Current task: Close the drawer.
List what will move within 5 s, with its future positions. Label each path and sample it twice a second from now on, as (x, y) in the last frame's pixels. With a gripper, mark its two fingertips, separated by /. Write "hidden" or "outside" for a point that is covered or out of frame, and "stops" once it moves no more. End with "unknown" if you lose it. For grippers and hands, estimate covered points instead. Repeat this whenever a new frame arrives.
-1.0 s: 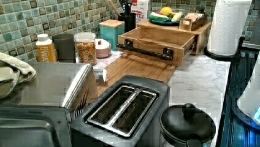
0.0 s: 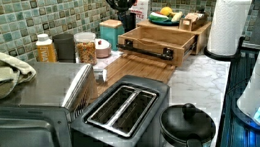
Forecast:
wooden drawer with black handle: (157, 45) (157, 45) (157, 45) (157, 45) (157, 44) (157, 44) (158, 43) (167, 37) (172, 34) stops
black robot gripper: (123, 21)/(121, 20) (123, 39)/(121, 38) (128, 50)/(126, 50) (136, 56)/(134, 55) (138, 56)/(136, 56) (137, 56)/(135, 55) (138, 55)/(136, 54) (150, 48)/(148, 47) (157, 43)/(155, 42) stops

